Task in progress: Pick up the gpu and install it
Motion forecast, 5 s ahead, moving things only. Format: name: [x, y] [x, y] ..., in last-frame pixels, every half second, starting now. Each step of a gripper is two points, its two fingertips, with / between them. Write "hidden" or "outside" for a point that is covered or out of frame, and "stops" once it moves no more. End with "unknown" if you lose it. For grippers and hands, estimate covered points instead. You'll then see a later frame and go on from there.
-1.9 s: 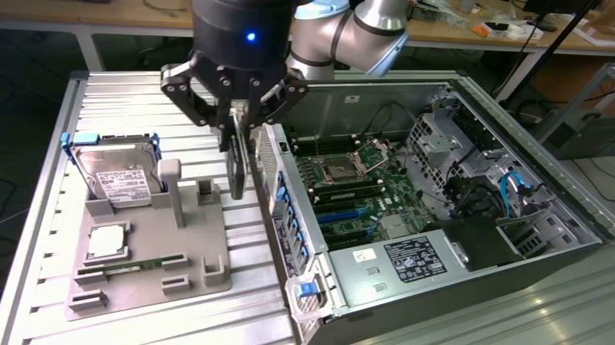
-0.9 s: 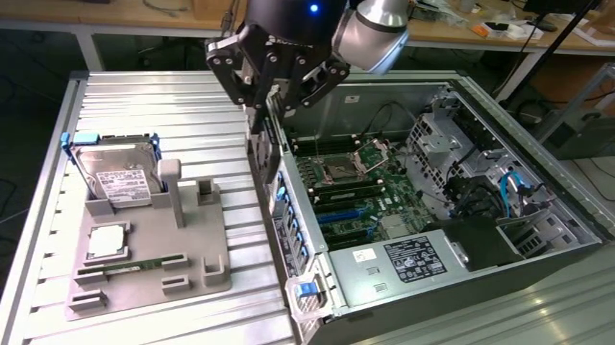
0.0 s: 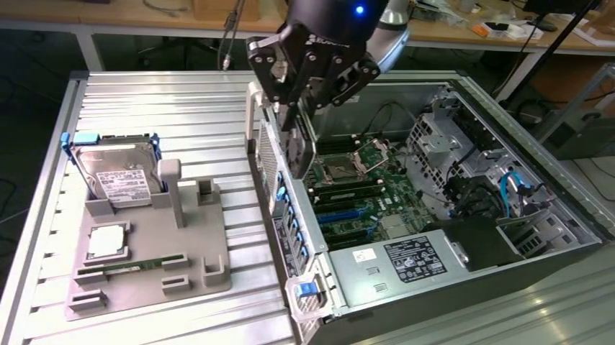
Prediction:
graphics card: [298, 134] [319, 132] [335, 129] [352, 126] [369, 124] [385, 122] [400, 120] [419, 117] [432, 116] [438, 115] [438, 115]
gripper: [301, 125]/[287, 125] [321, 124]/[307, 124] [341, 123]/[328, 123] [358, 122]/[346, 122] [375, 121]/[363, 121] [394, 120]/[382, 119] [409, 119]/[398, 118] [430, 117]/[420, 117] [443, 116]/[434, 116] stops

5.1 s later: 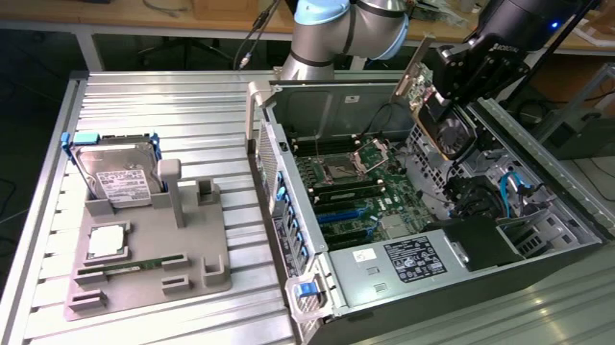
graphics card: [438, 115] [436, 116] [434, 117] [432, 119] [429, 122] [426, 126] [423, 129] [420, 133] [417, 137] [416, 141] [414, 145]
gripper: [447, 116]/[437, 116] [446, 116]/[436, 116] [445, 116]/[436, 118] [443, 118]/[436, 121] [440, 123]/[434, 127] [437, 128]/[432, 132] [435, 132]/[431, 136] [432, 136]/[429, 141] [430, 140]/[428, 146] [428, 143]/[427, 150] [426, 147]/[427, 154]

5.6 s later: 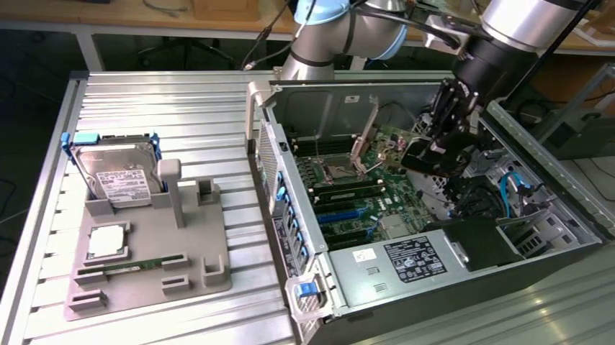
graphics card: [411, 150] [410, 153] [408, 157] [407, 160] [405, 162] [401, 164] [398, 166] [394, 168] [386, 171] [379, 174] [371, 177]
gripper: [425, 150]/[426, 158] [424, 153]/[426, 161] [422, 157]/[426, 165] [421, 160]/[426, 168] [420, 161]/[426, 169] [419, 162]/[425, 170] [416, 163]/[422, 171] [407, 165]/[413, 173] [402, 168]/[407, 176] [392, 172]/[397, 180] [384, 174]/[389, 183]

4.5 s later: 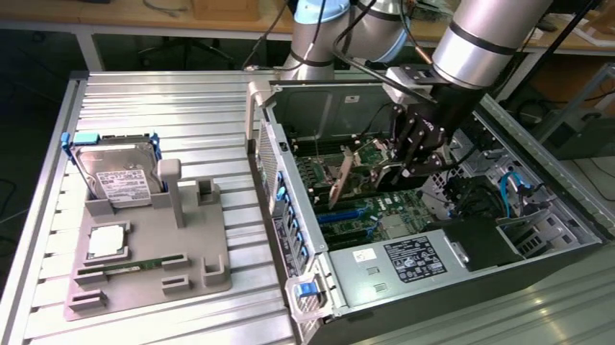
graphics card: [379, 174] [371, 177] [365, 180] [361, 183] [357, 185] [352, 187] [348, 190] [347, 191] [345, 193] stops
gripper: [392, 172]/[397, 180] [384, 174]/[389, 183] [382, 175]/[387, 183] [381, 177]/[386, 186] [374, 180]/[379, 188] [366, 183]/[371, 191] [358, 187]/[362, 195] [352, 190]/[356, 198] [350, 191]/[354, 200] stops

